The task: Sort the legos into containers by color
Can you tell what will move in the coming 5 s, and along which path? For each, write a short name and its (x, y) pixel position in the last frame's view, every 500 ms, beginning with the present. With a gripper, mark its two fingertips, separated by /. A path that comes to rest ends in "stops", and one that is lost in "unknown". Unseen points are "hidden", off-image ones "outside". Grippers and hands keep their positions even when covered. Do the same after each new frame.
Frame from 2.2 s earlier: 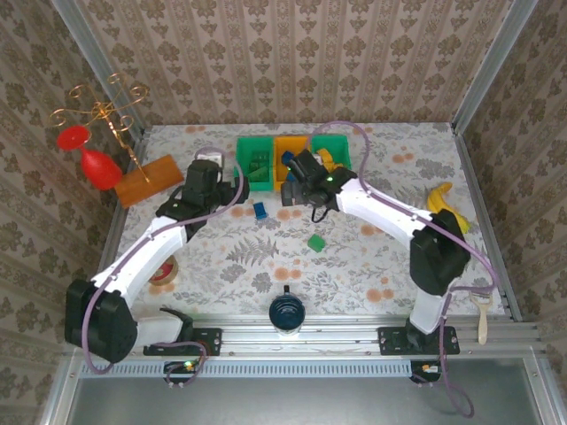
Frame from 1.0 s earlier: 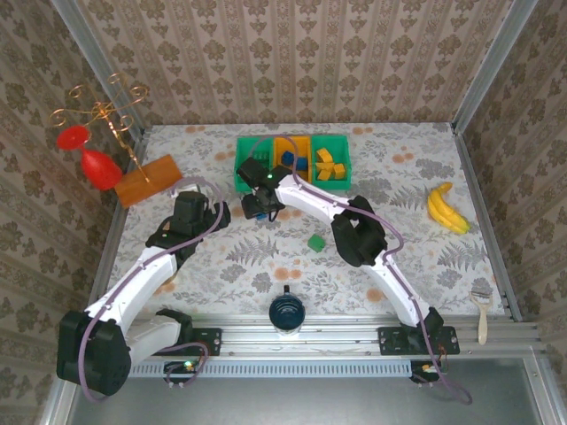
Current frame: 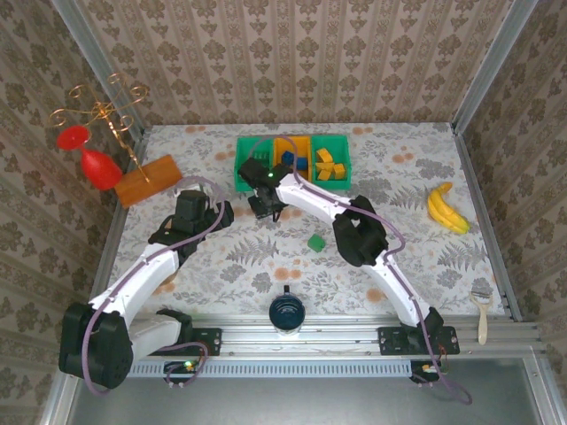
robot's left gripper: (194, 217)/(224, 208) (195, 217)/(225, 208) (198, 219)/(227, 211) (200, 219)/(229, 211) (216, 212)/(246, 209) (246, 210)/(276, 217) (279, 218)/(306, 230) (297, 228)/(322, 245) (301, 231)/(324, 248) (304, 236)/(321, 250) (306, 236)/(316, 245)
robot's right gripper: (263, 212)/(271, 209) (284, 179)/(292, 177) (287, 163)/(295, 162) (280, 160)/(295, 157) (282, 164)/(302, 161) (304, 173)/(332, 172) (340, 187)/(372, 193) (349, 190)/(381, 198) stops

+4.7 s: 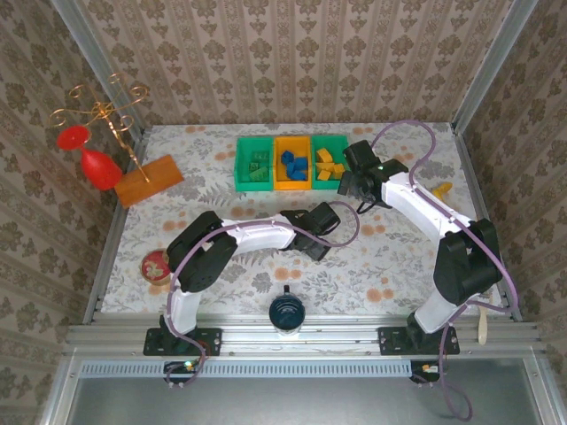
robot's left gripper: (305, 237)/(320, 249) (298, 235)/(308, 242) (263, 208)/(276, 213) (239, 193)/(252, 196) (241, 162)/(254, 164) (239, 151)/(251, 152) (238, 151)/(255, 153) (236, 150)/(258, 152) (226, 154)/(255, 156) (205, 169)/(237, 170) (172, 198)/(206, 196)
robot's right gripper: (351, 188)/(383, 196) (352, 187)/(383, 196) (352, 187)/(384, 197) (352, 187)/(384, 197) (354, 185)/(385, 195) (357, 182)/(389, 193) (357, 182)/(389, 193) (359, 181)/(391, 192) (366, 184)/(399, 194) (377, 187)/(411, 196) (380, 196)/(414, 201)

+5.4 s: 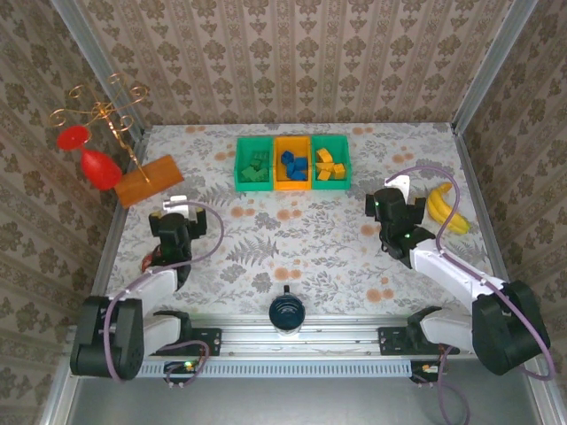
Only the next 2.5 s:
robot's left gripper: (162, 212)/(195, 209) (172, 207)/(203, 208) (177, 196)/(206, 200) stops

